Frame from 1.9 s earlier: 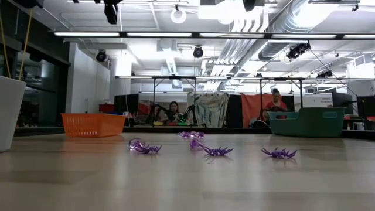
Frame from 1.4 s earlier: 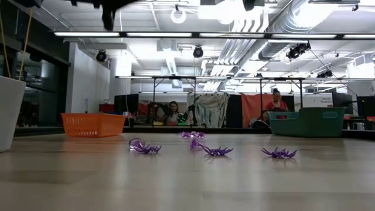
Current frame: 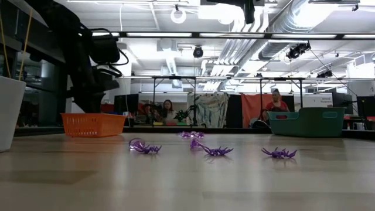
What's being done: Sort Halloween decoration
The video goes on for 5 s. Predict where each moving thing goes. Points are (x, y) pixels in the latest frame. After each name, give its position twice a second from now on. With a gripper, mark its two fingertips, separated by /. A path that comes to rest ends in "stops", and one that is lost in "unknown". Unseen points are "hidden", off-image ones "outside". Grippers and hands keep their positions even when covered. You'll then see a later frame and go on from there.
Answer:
robot's left gripper: (97, 120)/(97, 120) (95, 120)/(98, 120) (123, 86)/(129, 82) outside outside stops
robot's right gripper: outside outside outside outside outside outside outside (200, 7)/(200, 7) (204, 103)/(198, 104) (200, 137)/(191, 135) (194, 147)/(187, 144)

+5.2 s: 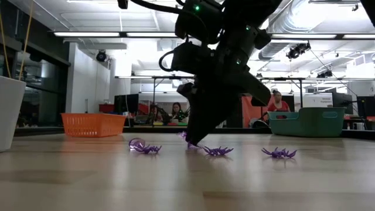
translucent purple ring: (194, 144) (220, 109) (247, 74) hidden hidden hidden hidden hidden hidden hidden hidden
robot's right gripper: (191, 145)/(189, 144) (196, 115)/(196, 115) (245, 75)/(245, 75) outside outside outside outside outside outside outside outside/(71, 14)

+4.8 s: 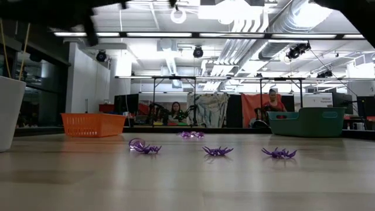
robot's left gripper: outside outside outside outside outside outside outside outside (149, 62)/(151, 54) (141, 121)/(146, 114) (146, 121)/(150, 115)
robot's right gripper: outside (184, 45)/(179, 54) outside/(243, 8) outside/(235, 2) (231, 5)/(231, 5) outside outside outside outside outside (227, 1)/(227, 1)

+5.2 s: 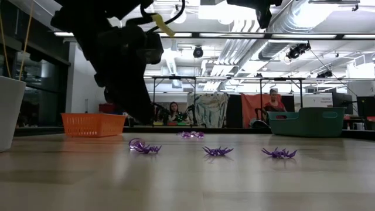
translucent purple ring: (137, 144) (139, 144) (141, 145) (147, 119) (157, 75) hidden hidden hidden hidden hidden hidden
robot's left gripper: (148, 122)/(152, 117) (145, 133)/(147, 131) (141, 144)/(142, 144) (144, 142)/(144, 142) (156, 89)/(157, 89) outside outside outside outside outside outside
robot's right gripper: (227, 2)/(227, 2) (228, 6)/(228, 6) (229, 9)/(229, 9) (229, 11)/(229, 11) (230, 12)/(230, 12) (227, 2)/(227, 2) outside outside (226, 1)/(226, 1) (226, 2)/(226, 2) (227, 4)/(227, 4)

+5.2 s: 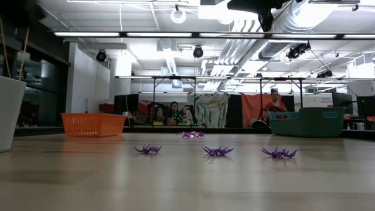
translucent purple ring: (200, 135) (200, 135) (200, 135) (200, 135) (200, 135) (200, 135) (200, 135) (201, 134) (201, 134) (213, 88) (221, 19)
robot's left gripper: (37, 29)/(26, 14) outside (159, 14)/(159, 14) (163, 8)/(163, 8) outside outside outside outside outside outside (139, 2)/(139, 2)
robot's right gripper: (227, 8)/(227, 8) (226, 10)/(226, 10) (224, 5)/(224, 6) (222, 2)/(222, 2) (199, 47)/(199, 47) (190, 114)/(197, 116) (194, 133)/(202, 135) (199, 136)/(205, 136) (202, 135)/(203, 135) (213, 92)/(213, 92) (227, 18)/(227, 18)

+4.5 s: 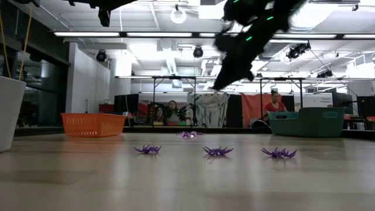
translucent purple ring: (213, 88) (221, 19) hidden (218, 4) (173, 13) (86, 25) hidden hidden hidden hidden hidden
robot's left gripper: outside (139, 2)/(139, 2) outside outside (140, 2)/(140, 2) stops
robot's right gripper: (213, 92)/(213, 92) (227, 18)/(227, 18) (223, 2)/(223, 2) (223, 2)/(223, 2) (185, 20)/(185, 20) (89, 27)/(89, 27) outside outside (66, 32)/(71, 46) (217, 90)/(214, 94) (216, 5)/(215, 10)

